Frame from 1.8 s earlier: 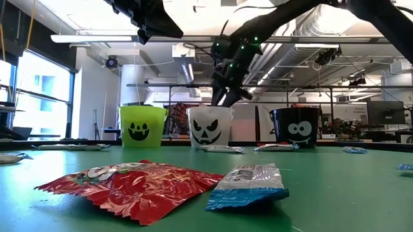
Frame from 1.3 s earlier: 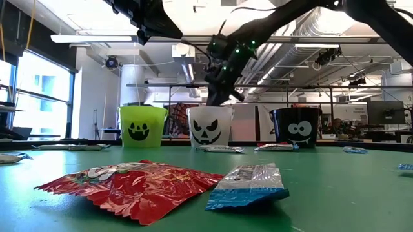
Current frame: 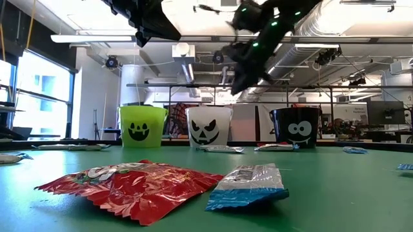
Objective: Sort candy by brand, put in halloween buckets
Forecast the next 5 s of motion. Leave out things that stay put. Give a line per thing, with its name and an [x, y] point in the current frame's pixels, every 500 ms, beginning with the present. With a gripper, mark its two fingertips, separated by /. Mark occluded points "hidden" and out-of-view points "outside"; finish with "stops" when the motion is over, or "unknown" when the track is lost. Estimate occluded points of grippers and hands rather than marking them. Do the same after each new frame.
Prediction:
red Skittles packet: [272, 145] [272, 145] [274, 144] [275, 143] [273, 144] [269, 146] [266, 147] [266, 147] [267, 148] [267, 145] [248, 132]
blue and white candy bar: [276, 148] [276, 148] [268, 144] [259, 141] [252, 143] [245, 145] [239, 148] stops
robot's left gripper: [180, 38]/[180, 38] [180, 37]/[180, 37] [180, 37]/[180, 37] [180, 36]/[180, 36] [181, 30]/[181, 30] [177, 18]/[177, 18] [176, 19]/[176, 19] [175, 23]/[175, 23] [173, 26]/[173, 26] stops
robot's right gripper: [230, 95]/[230, 95] [261, 131]/[266, 132] [262, 147]/[268, 147] [265, 148]/[265, 148] [265, 137]/[265, 137] [254, 105]/[254, 105] [254, 110]/[258, 113] [266, 138]/[263, 134] [267, 156]/[265, 152] [265, 150]/[265, 150] [236, 118]/[236, 118]

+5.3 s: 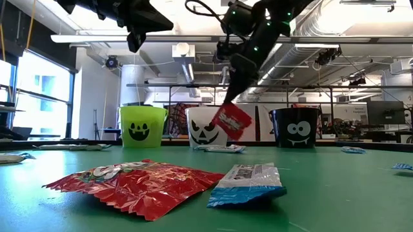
red Skittles packet: [232, 121] [215, 91] [213, 93] [216, 106] hidden hidden hidden hidden hidden hidden hidden
robot's left gripper: [173, 27]/[173, 27] [173, 27]/[173, 27] [173, 27]/[173, 27] [173, 27]/[173, 27] [173, 27]/[173, 27] [173, 27]/[173, 27] [173, 28]/[173, 28] [164, 35]/[164, 35] [150, 40]/[150, 40] [144, 31]/[144, 31] [111, 28]/[110, 27]
robot's right gripper: [226, 104]/[226, 104] [213, 75]/[213, 75] [210, 79]/[210, 79] [207, 97]/[207, 97] [202, 91]/[206, 93] [213, 107]/[213, 107] [210, 117]/[210, 117] [200, 91]/[200, 91] [186, 84]/[186, 84] [206, 77]/[206, 77] [243, 64]/[243, 64]

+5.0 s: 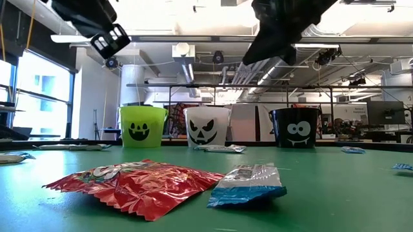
red Skittles packet: [138, 186] [138, 186] [138, 186] [138, 186] [138, 186] [142, 185] [146, 183] [147, 177] [149, 172] [149, 176] [148, 177]
robot's left gripper: [111, 28]/[110, 27] [139, 60]/[124, 41] [172, 114]/[155, 92] [161, 131]/[129, 118] [164, 150]/[130, 145] [154, 174]/[116, 175] [150, 175]/[132, 177] [140, 172]/[140, 172] [171, 111]/[171, 111] [157, 107]/[157, 107] [134, 114]/[134, 114]
robot's right gripper: [243, 64]/[243, 64] [250, 66]/[250, 66] [253, 69]/[253, 69] [255, 70]/[255, 70] [256, 69]/[256, 69] [256, 68]/[256, 68] [256, 69]/[256, 69] [256, 68]/[256, 68] [259, 64]/[259, 64] [255, 53]/[255, 53] [194, 56]/[194, 56]

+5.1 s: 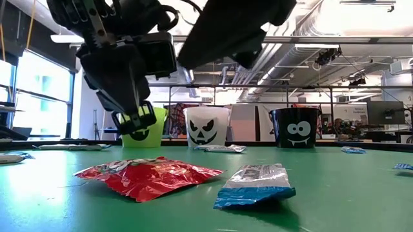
red Skittles packet: [148, 177] [148, 177] [145, 174] [142, 171] [138, 168] [142, 167] [141, 166] [137, 166] [130, 159] [144, 135] [163, 106]
robot's left gripper: [132, 112]/[132, 112] [130, 150]/[128, 134] [133, 152]/[132, 128] [134, 163]/[134, 139] [138, 172]/[139, 151] [151, 168]/[153, 150] [155, 166]/[155, 146] [146, 177]/[146, 161] [135, 175]/[130, 156] [130, 162]/[129, 161] [165, 122]/[165, 121]
robot's right gripper: [187, 66]/[187, 66] [196, 132]/[196, 132] [206, 169]/[206, 169] [190, 182]/[190, 182] [175, 174]/[175, 174] [175, 177]/[175, 177] [169, 181]/[169, 181] [163, 177]/[163, 177] [157, 173]/[157, 173] [157, 171]/[157, 171] [178, 108]/[178, 108]

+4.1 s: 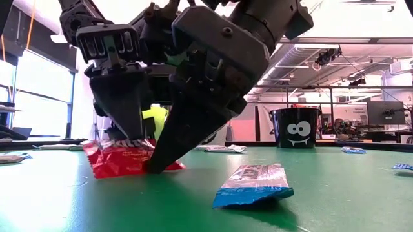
red Skittles packet: [129, 157] [148, 129] [166, 101] [185, 72] hidden hidden [197, 106] hidden hidden hidden hidden
robot's left gripper: [130, 173]/[125, 155] [134, 159]/[134, 157] [175, 105]/[175, 104] [194, 67]/[194, 66] [196, 83]/[196, 82] [198, 98]/[198, 98] [197, 101]/[198, 100] [194, 100]/[199, 97] [213, 88]/[213, 88] [212, 112]/[212, 112] [213, 105]/[213, 105]
robot's right gripper: [157, 172]/[157, 172] [159, 168]/[159, 168] [184, 102]/[184, 102] [182, 104]/[182, 104] [184, 111]/[184, 111] [194, 100]/[194, 100] [202, 95]/[202, 95] [219, 87]/[219, 87] [218, 82]/[218, 82] [240, 79]/[240, 79] [255, 78]/[255, 78]

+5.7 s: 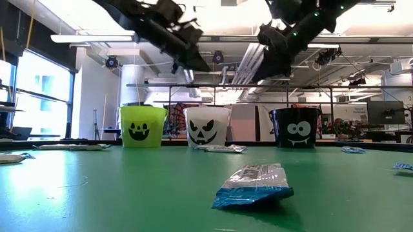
blue and white candy bar: [224, 150] [224, 150] [224, 150] [224, 150] [224, 149] [227, 143] [232, 115] [253, 106] [263, 146] stops
robot's left gripper: [210, 70]/[210, 70] [186, 55]/[186, 55] [170, 39]/[170, 39] [168, 40]/[168, 40] [168, 43]/[168, 43] [167, 44]/[167, 44] [167, 44]/[167, 44] [167, 45]/[167, 45] [167, 44]/[167, 44] [166, 48]/[166, 48] [166, 48]/[166, 48]
robot's right gripper: [253, 81]/[253, 81] [254, 85]/[254, 86] [241, 115]/[247, 119] [237, 152]/[244, 151] [236, 157]/[238, 157] [238, 146]/[238, 146] [235, 105]/[235, 105] [251, 74]/[251, 74] [259, 79]/[260, 80] [252, 132]/[253, 132] [253, 143]/[252, 141]

